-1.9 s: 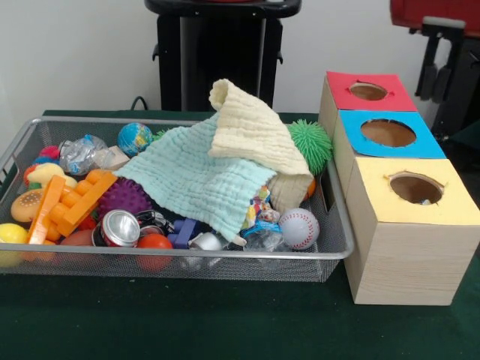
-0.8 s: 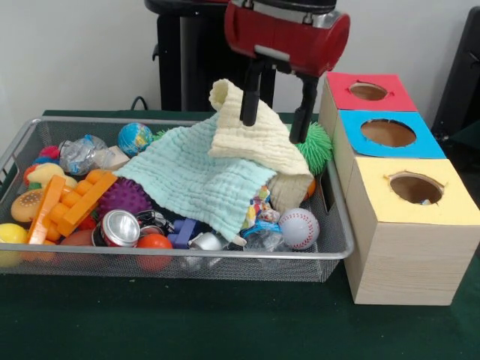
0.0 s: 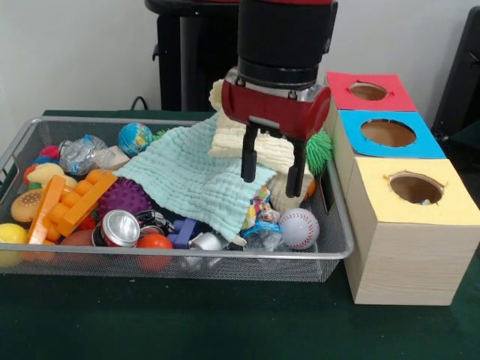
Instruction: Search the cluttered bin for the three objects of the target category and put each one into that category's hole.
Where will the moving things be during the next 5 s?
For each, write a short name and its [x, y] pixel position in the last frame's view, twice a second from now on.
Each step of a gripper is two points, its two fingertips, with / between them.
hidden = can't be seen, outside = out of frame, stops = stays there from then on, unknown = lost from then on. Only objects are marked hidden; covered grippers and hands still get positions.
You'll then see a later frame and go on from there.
light blue cloth: [199, 173] [199, 173] [199, 173] [199, 173] [199, 173] [199, 172] [197, 171] [196, 170] [195, 167] [195, 165] [194, 157]
polka-dot wrapping paper: [247, 201] [247, 201] [247, 201] [247, 201] [247, 201] [247, 201] [242, 199] [240, 198] [237, 196] [237, 192] [236, 182]
gripper: [281, 192]/[248, 181] [292, 198]/[260, 188] [289, 178]/[259, 166] [269, 177]/[240, 164] [247, 200]/[219, 187] [227, 212]/[202, 199] [222, 209]/[198, 196] [210, 206]/[200, 201] [204, 200]/[204, 200] [205, 193]/[205, 193] [209, 175]/[209, 175]

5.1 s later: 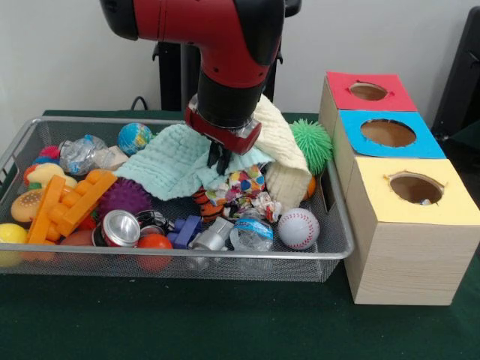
light blue cloth: [194, 155] [198, 141] [203, 135] [210, 135] [219, 136] [221, 155] stops
cream cloth: [265, 142] [270, 143] [273, 145] [276, 146] [281, 148] [275, 148] stops
polka-dot wrapping paper: [236, 180] [241, 160] [245, 157] [260, 157] [279, 148] [283, 177] stops
gripper: [211, 169]/[211, 169] [220, 146]/[220, 146] [229, 146]/[209, 135] [236, 147]/[217, 135] [251, 128]/[230, 117] [264, 108]/[242, 96] [284, 116]/[261, 106] [302, 140]/[276, 131] [330, 149]/[302, 142] [328, 163]/[302, 155] [293, 172]/[271, 161]

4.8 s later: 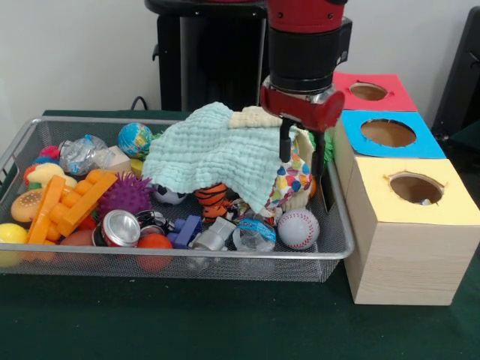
light blue cloth: [221, 155] [221, 155] [217, 152] [236, 153] [245, 154] [234, 154] [233, 156] [239, 157] stops
cream cloth: [275, 148] [275, 148] [275, 148] [286, 147] stops
polka-dot wrapping paper: [283, 177] [283, 177] [285, 173] [297, 169] [303, 168] [293, 169] [294, 172] [301, 175] stops
gripper: [312, 170]/[288, 161] [282, 173]/[262, 162] [285, 170]/[269, 157] [309, 163]/[298, 151] [323, 161]/[311, 149] [297, 157]/[286, 143] [245, 154]/[245, 154] [236, 154]/[236, 154] [206, 123]/[206, 123] [191, 116]/[185, 104] [215, 135]/[205, 119]

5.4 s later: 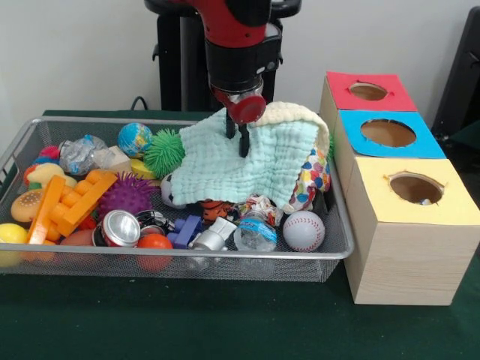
light blue cloth: [243, 159] [251, 158] [259, 155] [251, 157] [187, 156] [130, 159] [112, 191] [115, 209] stops
cream cloth: [291, 147] [295, 147] [299, 147] [294, 147] [272, 150] [261, 152] stops
polka-dot wrapping paper: [303, 176] [305, 177] [305, 177] [302, 178] [280, 186] [272, 191] stops
gripper: [239, 151]/[228, 137] [252, 148]/[244, 141] [255, 138]/[255, 138] [231, 135]/[231, 135] [171, 124]/[171, 124] [110, 120]/[110, 120] [88, 128]/[86, 126] [106, 142]/[90, 126] [158, 136]/[138, 123] [240, 137]/[215, 126] [270, 175]/[245, 165]

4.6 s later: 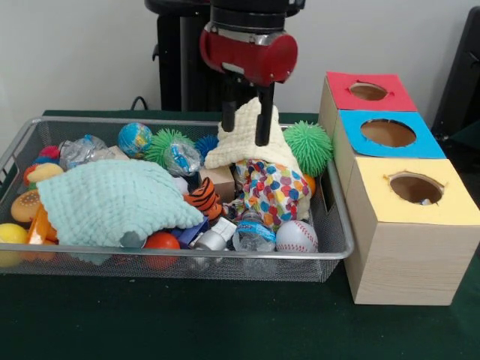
cream cloth: [259, 152] [259, 152] [259, 152] [261, 152] [264, 152] [266, 152] [266, 152] [270, 150] [264, 154] stops
polka-dot wrapping paper: [272, 191] [272, 191] [272, 191] [278, 191] [289, 189] [293, 188] [293, 187] [289, 160] [279, 103] [304, 65] [368, 54]
gripper: [254, 142]/[229, 132] [271, 182]/[246, 171] [273, 205]/[251, 193] [277, 207]/[257, 195] [295, 208]/[275, 197] [299, 205]/[285, 197] [293, 199]/[293, 199] [285, 174]/[285, 174] [271, 115]/[271, 115] [293, 73]/[293, 73] [374, 66]/[374, 66]

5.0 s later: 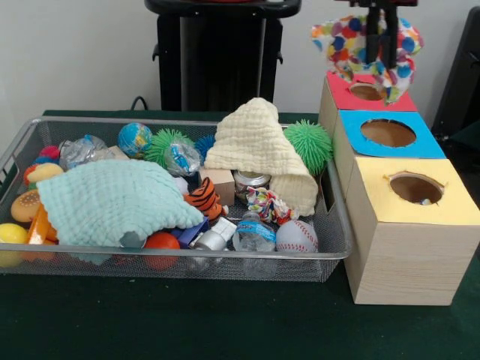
polka-dot wrapping paper: [368, 54] [408, 92] [414, 146] [410, 163] [394, 171] [386, 168] [382, 168] stops
gripper: [374, 66]/[374, 66] [422, 103]/[422, 103] [424, 157]/[424, 157] [416, 177]/[416, 177] [412, 191]/[395, 188] [405, 189]/[374, 182] [405, 158]/[373, 151] [413, 129]/[378, 123] [403, 119]/[391, 117] [392, 121]/[392, 121] [379, 133]/[379, 133]

